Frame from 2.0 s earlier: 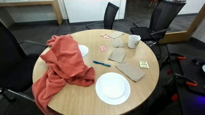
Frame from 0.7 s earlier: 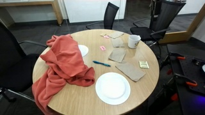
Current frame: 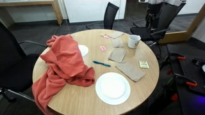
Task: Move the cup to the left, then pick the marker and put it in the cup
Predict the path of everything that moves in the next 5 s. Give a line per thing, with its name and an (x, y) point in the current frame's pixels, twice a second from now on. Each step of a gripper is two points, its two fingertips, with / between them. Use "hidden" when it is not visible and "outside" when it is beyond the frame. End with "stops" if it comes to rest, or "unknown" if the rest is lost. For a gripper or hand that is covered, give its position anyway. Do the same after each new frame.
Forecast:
white cup: (134, 42) (134, 42) (134, 42) (134, 42) (134, 42) (134, 42) (134, 42) (132, 41) (132, 42) (127, 43) (121, 41)
gripper: (147, 27)/(151, 33) (144, 32)/(148, 38) (143, 32)/(147, 38) (138, 33)/(142, 39) (134, 36)/(136, 42) (133, 38)/(135, 44) (132, 42)/(134, 45) (133, 43)/(133, 44) (132, 43)/(133, 44) (128, 44)/(128, 45) (121, 43)/(121, 44)

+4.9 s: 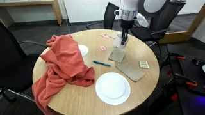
white cup: (122, 41) (114, 39) (105, 41) (100, 44) (99, 46) stops
gripper: (123, 43)/(123, 44) (113, 41)/(113, 42) (104, 43)/(104, 44) (100, 47)/(100, 48) (99, 49)/(99, 50) (98, 51)/(98, 51) (99, 50)/(99, 51) (98, 45)/(98, 51) (101, 37)/(100, 44) (109, 33)/(109, 41) (119, 37)/(119, 46)

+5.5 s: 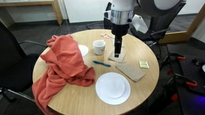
blue marker: (102, 64) (102, 64) (102, 64) (102, 64) (102, 64) (102, 64) (102, 64) (102, 63) (102, 62) (103, 57) (104, 52)
gripper: (117, 47)/(117, 56) (114, 54)/(113, 63) (110, 57)/(106, 66) (106, 58)/(102, 66) (103, 58)/(98, 66) (101, 58)/(95, 65) (98, 59)/(95, 64) (97, 61)/(96, 62) (95, 60)/(94, 61) (96, 53)/(95, 54) (97, 42)/(95, 44)

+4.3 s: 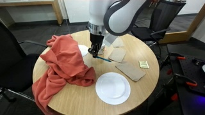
blue marker: (102, 59) (104, 54) (105, 48) (103, 45) (100, 42) (98, 38) (95, 34) (95, 34) (95, 34) (96, 35) (97, 36)
gripper: (96, 56)/(94, 57) (96, 45)/(95, 47) (97, 43)/(96, 45) (96, 42)/(94, 43) (93, 36)/(91, 38) (92, 31)/(90, 32) (90, 27)/(88, 28) (89, 22)/(87, 23) (92, 23)/(90, 23) (93, 24)/(91, 24) (95, 25)/(92, 26)

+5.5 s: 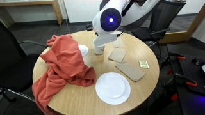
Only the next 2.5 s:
blue marker: (98, 38) (98, 41) (98, 44) stops
gripper: (96, 28)/(94, 29) (97, 31)/(95, 31) (98, 34)/(96, 35) (101, 34)/(93, 36) (101, 27)/(89, 30) (101, 22)/(89, 25)

